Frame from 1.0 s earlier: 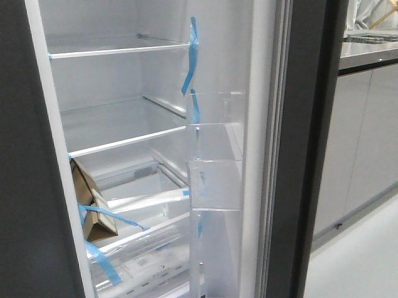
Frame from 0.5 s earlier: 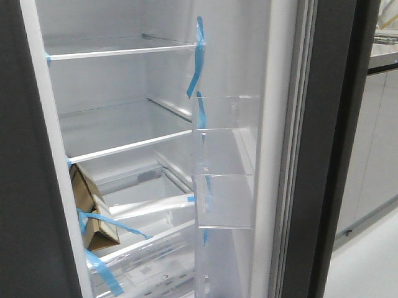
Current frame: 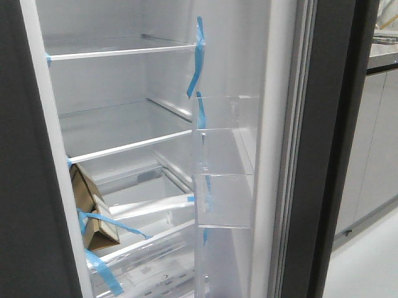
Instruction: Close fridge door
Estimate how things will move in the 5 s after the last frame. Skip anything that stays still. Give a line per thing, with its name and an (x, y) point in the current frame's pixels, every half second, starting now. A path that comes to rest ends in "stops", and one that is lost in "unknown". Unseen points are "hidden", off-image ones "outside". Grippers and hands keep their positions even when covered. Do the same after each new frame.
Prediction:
dark grey fridge door: (292, 149) (292, 149) (292, 149) (292, 149) (270, 148) (214, 144) (168, 141) (163, 141) (160, 140) stops

